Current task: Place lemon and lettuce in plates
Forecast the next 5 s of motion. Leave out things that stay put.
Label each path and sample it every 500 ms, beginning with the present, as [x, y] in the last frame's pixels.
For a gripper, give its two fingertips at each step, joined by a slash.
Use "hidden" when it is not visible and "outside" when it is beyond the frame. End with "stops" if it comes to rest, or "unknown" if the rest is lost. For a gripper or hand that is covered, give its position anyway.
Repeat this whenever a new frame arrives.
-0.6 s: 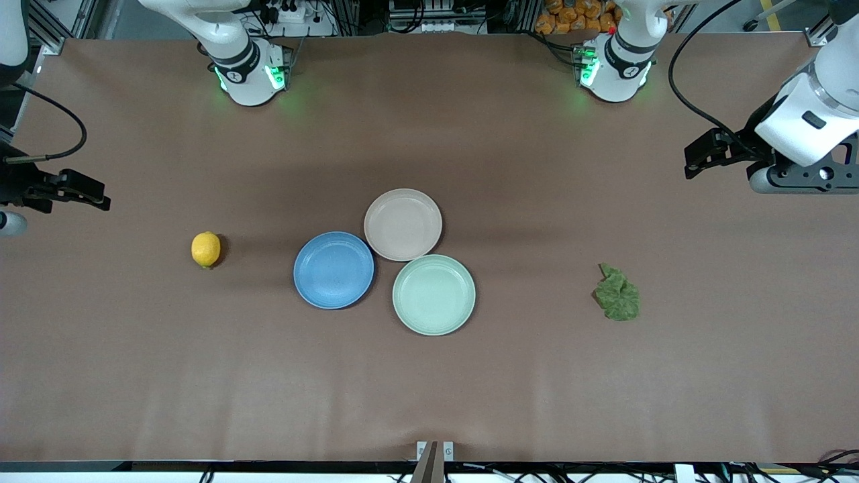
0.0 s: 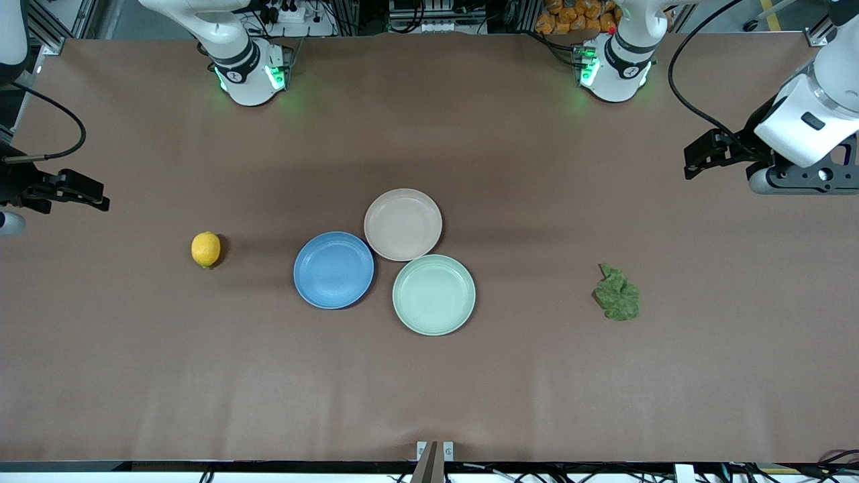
yellow lemon: [205, 250] [205, 250] [205, 250] [205, 250] [205, 250] [205, 250] [203, 248] [218, 250] [290, 248] [324, 253] [329, 258]
robot's left gripper: [687, 176]/[744, 176] [673, 193]/[726, 195] [632, 232]/[678, 235] [601, 257]/[643, 262] [609, 274]/[648, 277] [604, 285]/[637, 287] [605, 284]/[624, 286] [617, 286]/[617, 286] [616, 292]/[617, 292] [586, 273]/[586, 273] [506, 240]/[506, 240]
robot's right gripper: [53, 208]/[106, 206] [78, 230]/[128, 227] [126, 250]/[169, 249] [159, 256]/[195, 256] [178, 258]/[211, 258] [183, 257]/[213, 257] [191, 257]/[210, 257] [203, 262]/[223, 261] [283, 256]/[305, 259] [315, 264]/[336, 265] [314, 266]/[335, 268]

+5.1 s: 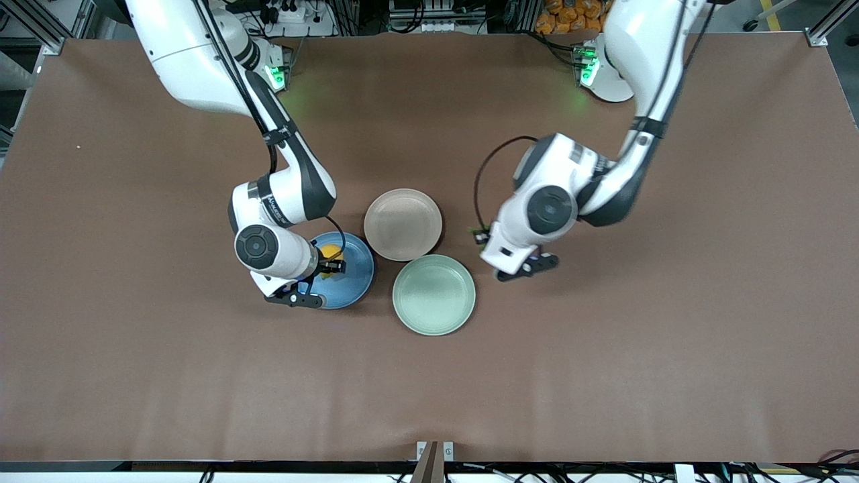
robot's left gripper: [495, 236]/[496, 236] [435, 218]/[435, 217] [399, 207]/[399, 207] [399, 210]/[401, 209] [411, 236]/[439, 224] [466, 246]/[507, 236] [535, 247]/[579, 240] [622, 228]/[673, 225] [657, 215]/[712, 214] [685, 206]/[741, 204] [703, 195]/[761, 196]
robot's right gripper: [313, 265]/[337, 268] [304, 270]/[340, 274] [250, 277]/[289, 280] [158, 262]/[203, 265] [100, 230]/[150, 232] [64, 211]/[116, 212] [73, 206]/[125, 206] [76, 202]/[128, 202] [78, 203]/[131, 201] [49, 190]/[104, 190] [42, 190]/[97, 191]

